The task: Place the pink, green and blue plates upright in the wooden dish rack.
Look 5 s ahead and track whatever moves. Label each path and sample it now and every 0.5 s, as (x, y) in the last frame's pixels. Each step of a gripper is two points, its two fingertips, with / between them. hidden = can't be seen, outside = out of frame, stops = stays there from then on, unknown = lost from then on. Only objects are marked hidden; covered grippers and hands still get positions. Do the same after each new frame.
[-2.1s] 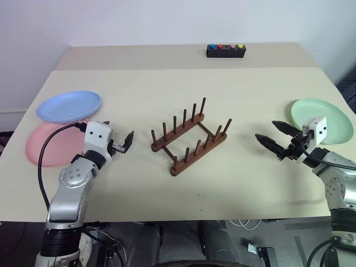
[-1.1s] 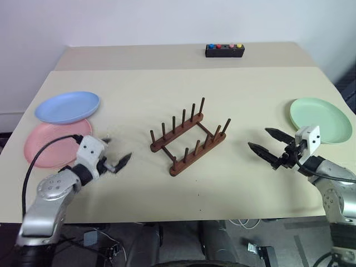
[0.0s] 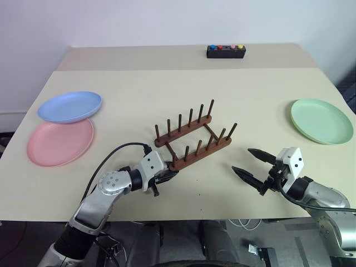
wooden dish rack: (194, 137) (204, 126) (221, 133) (220, 131) (220, 131) (220, 130) (220, 126) (218, 122) (217, 119) stops
left gripper: (174, 163)/(179, 171) (179, 146)/(184, 156) (189, 146)/(192, 157) (185, 142)/(186, 152) (179, 155)/(180, 157) (190, 156)/(191, 159) (191, 149)/(192, 152) (167, 136)/(175, 144) (137, 122)/(155, 136) (46, 117)/(74, 121) (24, 138)/(40, 137)
right gripper: (248, 149)/(231, 166) (243, 151)/(228, 170) (244, 155)/(227, 172) (245, 157)/(235, 167) (250, 164)/(249, 166) (247, 158)/(246, 160) (245, 147)/(244, 149) (234, 149)/(233, 151) (221, 153)/(220, 155) (208, 153)/(207, 156) (208, 153)/(207, 156)

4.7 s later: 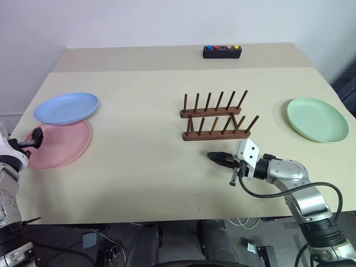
pink plate: (57, 144) (55, 145) (74, 154) (94, 162) (137, 121) (174, 66) (186, 55) (191, 54) (215, 49) (250, 53) (254, 71)
blue plate: (66, 108) (63, 110) (72, 109) (81, 108) stops
left gripper: (11, 126)/(40, 127) (32, 146)/(41, 144) (48, 153)/(54, 151) (65, 159)/(67, 157) (102, 108)/(105, 107) (132, 47)/(136, 47) (144, 34)/(148, 34) (124, 25)/(141, 22) (96, 38)/(129, 37) (126, 104)/(149, 117) (160, 139)/(175, 158)
right gripper: (207, 153)/(206, 155) (208, 154)/(207, 156) (207, 154)/(207, 157) (206, 155)/(206, 157) (196, 130)/(194, 141) (185, 99)/(181, 121) (183, 97)/(182, 112) (187, 98)/(189, 104) (212, 88)/(210, 94) (251, 78)/(243, 83) (262, 85)/(256, 88)

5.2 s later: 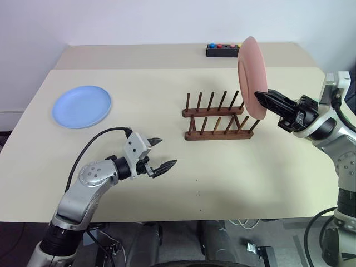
pink plate: (253, 78) (256, 79) (258, 79) (261, 99) (259, 99) (258, 99) (256, 98) stops
green plate: (322, 121) (322, 121) (322, 121) (322, 121) (322, 121) (322, 121) (331, 100) (341, 78) (308, 54) (260, 64) (229, 76)
left gripper: (163, 140)/(177, 160) (165, 141)/(179, 162) (165, 141)/(180, 162) (164, 141)/(179, 162) (166, 141)/(180, 162) (173, 144)/(186, 167) (175, 144)/(188, 167) (177, 144)/(190, 167) (175, 143)/(189, 166) (173, 143)/(186, 165) (171, 143)/(185, 165)
right gripper: (261, 90)/(255, 93) (266, 87)/(260, 90) (270, 83)/(264, 85) (279, 83)/(263, 90) (298, 100)/(278, 111) (309, 125)/(286, 137) (313, 110)/(300, 119) (317, 96)/(314, 100) (296, 73)/(289, 75) (262, 72)/(254, 74) (239, 77)/(231, 79)

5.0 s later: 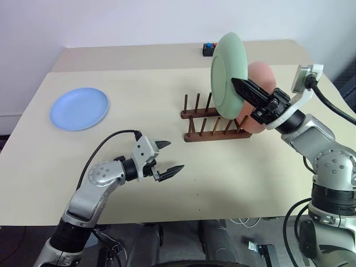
green plate: (229, 76) (228, 99) stops
blue plate: (79, 109) (79, 109) (79, 109) (78, 109) (80, 108) (77, 108) (98, 86) (145, 43) (162, 54) (164, 56) (163, 45)
left gripper: (171, 143)/(185, 165) (171, 142)/(185, 165) (171, 142)/(185, 164) (147, 122)/(165, 138) (38, 109)/(63, 108) (53, 120)/(59, 118) (63, 84)/(67, 82) (100, 37)/(105, 34) (118, 45)/(123, 43) (118, 48)/(129, 46) (66, 55)/(97, 45)
right gripper: (239, 77)/(231, 79) (240, 78)/(226, 82) (245, 72)/(225, 86) (212, 65)/(197, 103) (179, 93)/(170, 127) (179, 93)/(169, 127) (183, 90)/(171, 123) (171, 83)/(167, 115) (169, 95)/(171, 109) (169, 97)/(173, 106) (167, 87)/(168, 93)

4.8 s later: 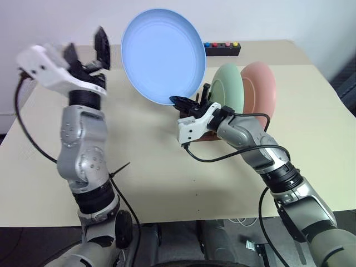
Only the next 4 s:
blue plate: (164, 56) (162, 28) (175, 46) (187, 64) (196, 79) (198, 97) (199, 101) stops
left gripper: (72, 43)/(101, 26) (56, 72)/(92, 73) (93, 98)/(121, 106) (129, 125)/(150, 138) (152, 140)/(169, 158) (152, 140)/(169, 158) (150, 140)/(167, 157) (147, 140)/(164, 155) (141, 139)/(158, 153)
right gripper: (169, 98)/(173, 105) (164, 70)/(160, 75) (178, 76)/(172, 80) (192, 82)/(184, 85) (202, 85)/(192, 89) (205, 87)/(187, 97) (229, 103)/(210, 116) (259, 123)/(239, 136) (283, 136)/(263, 150)

